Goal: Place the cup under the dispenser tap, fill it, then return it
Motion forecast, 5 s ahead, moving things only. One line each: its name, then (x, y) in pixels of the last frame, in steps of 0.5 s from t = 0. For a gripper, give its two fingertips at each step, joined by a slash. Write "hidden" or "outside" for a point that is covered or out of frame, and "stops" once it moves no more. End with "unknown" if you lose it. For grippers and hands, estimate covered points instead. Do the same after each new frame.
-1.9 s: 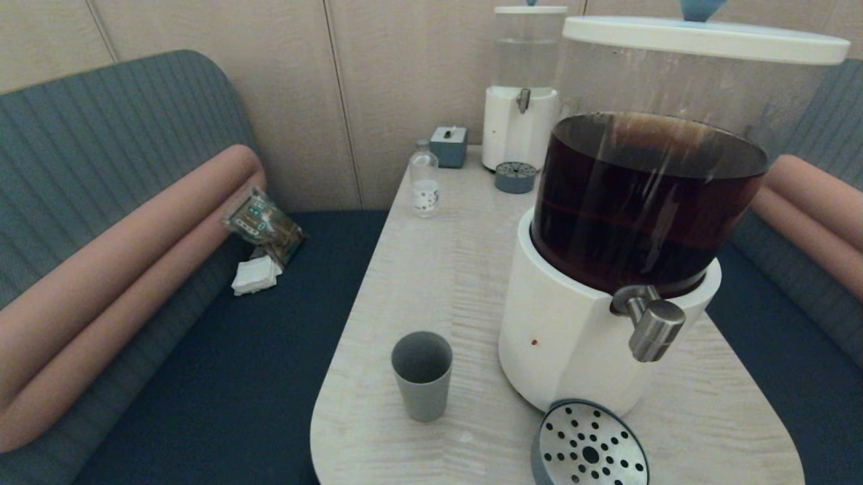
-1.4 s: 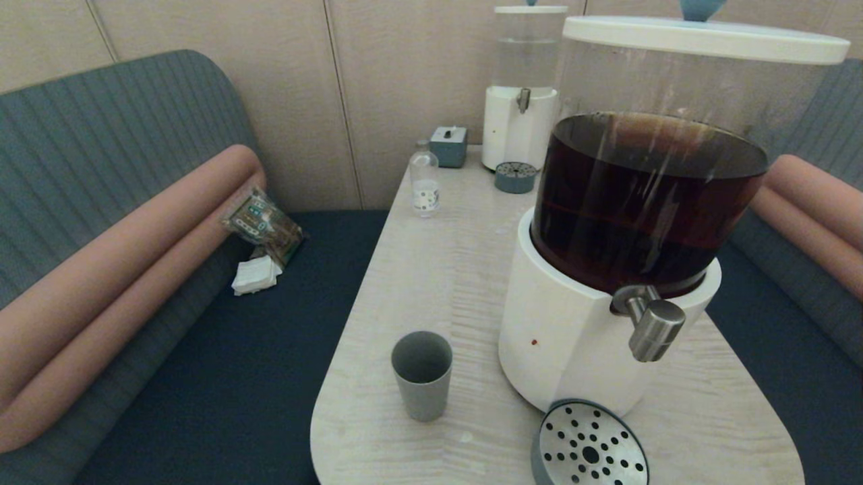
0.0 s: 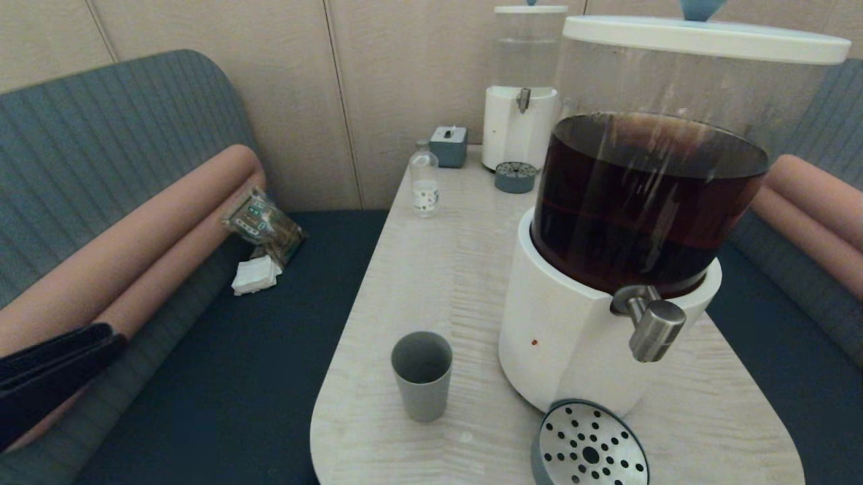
robot's left gripper: (105, 325)/(113, 332) (168, 250)/(196, 250) (257, 268)/(269, 332) (302, 294)/(313, 370) (326, 318)/(332, 383) (356, 324)/(358, 386) (381, 339)/(382, 401) (399, 342)/(402, 404) (417, 342)/(423, 402) (430, 343)/(437, 402) (437, 347)/(444, 398)

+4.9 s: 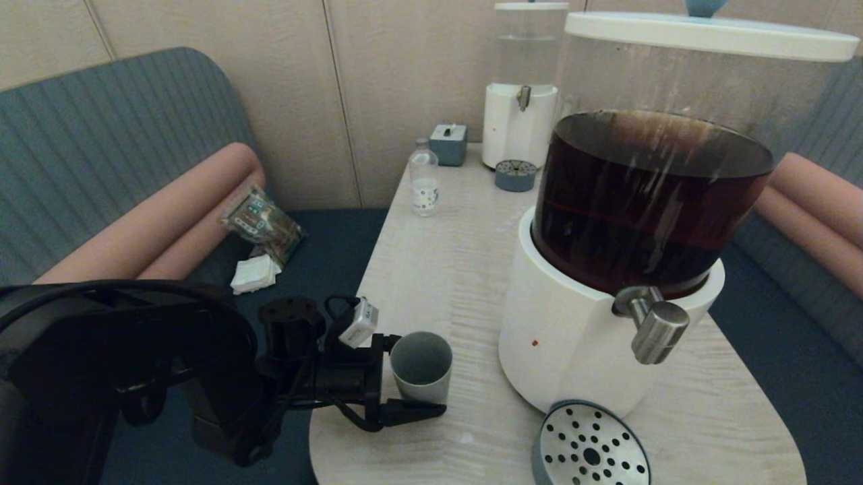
grey cup: (422, 376) (422, 372) (415, 369) (491, 376) (568, 393) (578, 398) (586, 402) (594, 406) (597, 408) (605, 414) (612, 421)
robot's left gripper: (436, 344)/(444, 403) (438, 355)/(443, 391) (434, 352)/(439, 391) (517, 350)/(537, 415) (573, 364)/(603, 431) (580, 371)/(608, 428) (590, 370)/(616, 420) (589, 381)/(614, 429) (593, 382)/(619, 431) (600, 387)/(627, 437) (597, 386)/(635, 457)

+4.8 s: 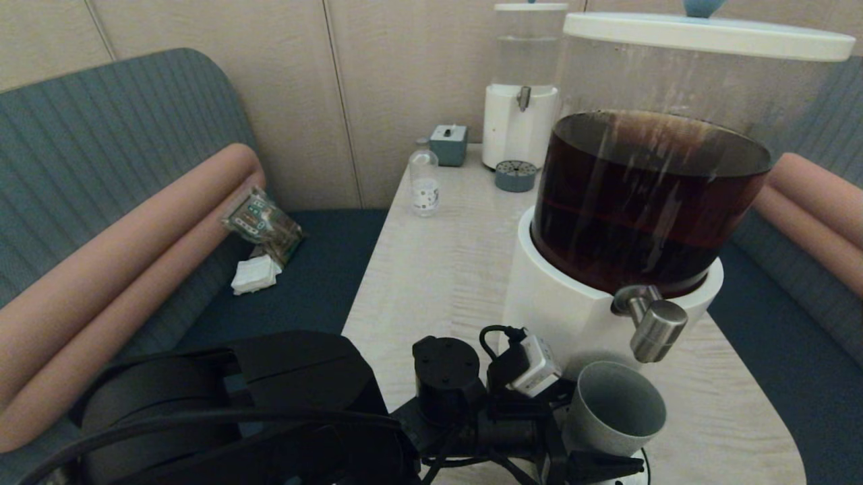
robot's left gripper: (597, 384)/(632, 448) (593, 390)/(635, 469) (575, 401)/outside (560, 399)/outside (526, 385)/(572, 469) (519, 414)/(546, 474) outside (586, 482)/(587, 484) (592, 480)/(593, 482) (592, 468)/(593, 470) (591, 460)/(592, 462)

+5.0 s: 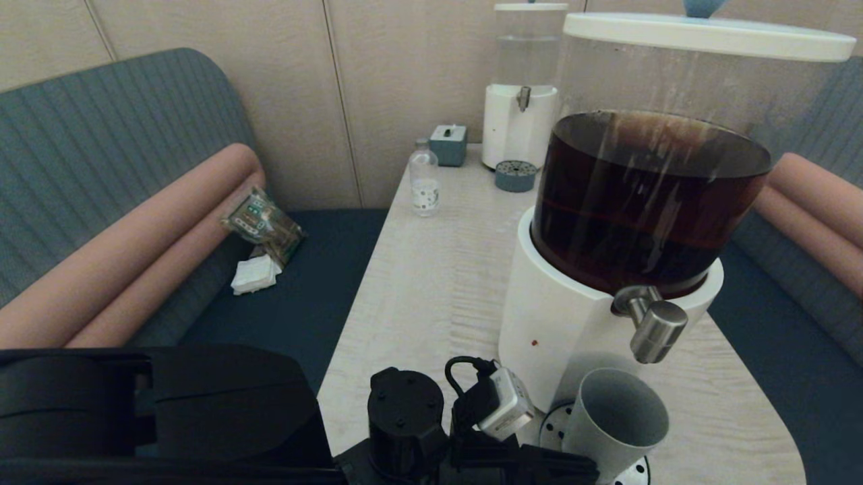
robot's left gripper: (591, 460)/(592, 462) (588, 462)/(589, 464) outside (336, 295)/(337, 296) outside outside outside outside outside outside outside

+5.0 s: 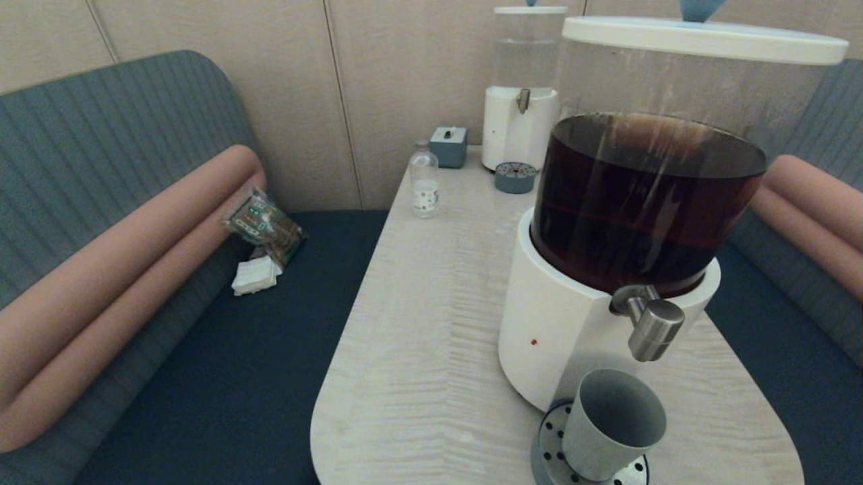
robot's right gripper: outside outside (854, 258)/(854, 259) (757, 292)/(758, 292) (738, 319)/(739, 319) (719, 320)/(720, 320) (700, 317)/(701, 316) (683, 318)/(684, 317) (674, 317)/(675, 316) (670, 315)/(671, 314) (664, 297)/(664, 296)

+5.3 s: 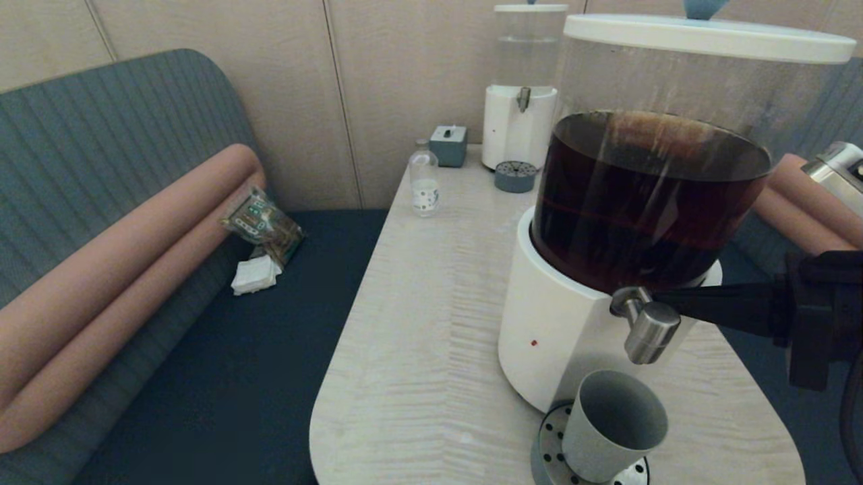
robot's right gripper: (662, 300)/(663, 299) (656, 302)/(657, 301) (651, 307)/(651, 306) (653, 314)/(654, 312) (654, 321)/(654, 320) (665, 320)/(666, 318) (670, 315)/(670, 314) (667, 316)/(668, 315) (659, 317)/(659, 315) (652, 303)/(653, 301) (639, 294)/(640, 293)

